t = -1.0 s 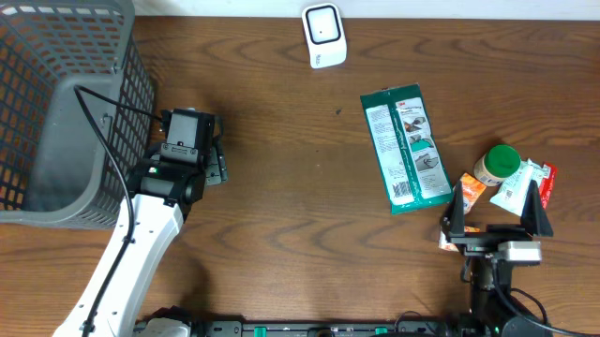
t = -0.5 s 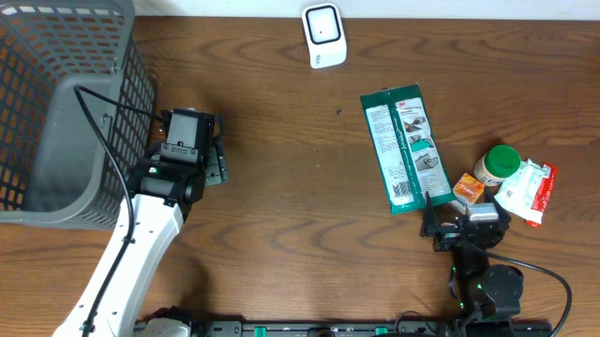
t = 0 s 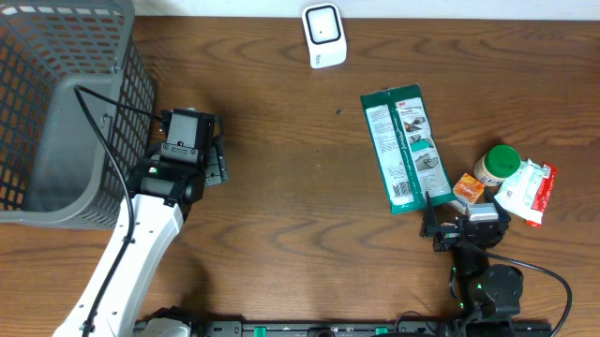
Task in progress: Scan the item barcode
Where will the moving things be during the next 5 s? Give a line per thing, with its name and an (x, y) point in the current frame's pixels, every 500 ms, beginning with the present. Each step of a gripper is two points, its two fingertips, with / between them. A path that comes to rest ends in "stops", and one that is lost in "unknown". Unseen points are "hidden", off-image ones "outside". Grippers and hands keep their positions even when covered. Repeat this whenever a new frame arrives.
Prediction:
robot's left gripper: (168, 166)/(209, 159) (168, 166)/(209, 159) (165, 163)/(207, 156) (119, 173)/(169, 159) (99, 222)/(148, 206) (104, 224)/(149, 208) (81, 187)/(128, 185) (124, 180)/(163, 176) (157, 195)/(192, 185) (173, 190)/(213, 191) (175, 190)/(216, 193)

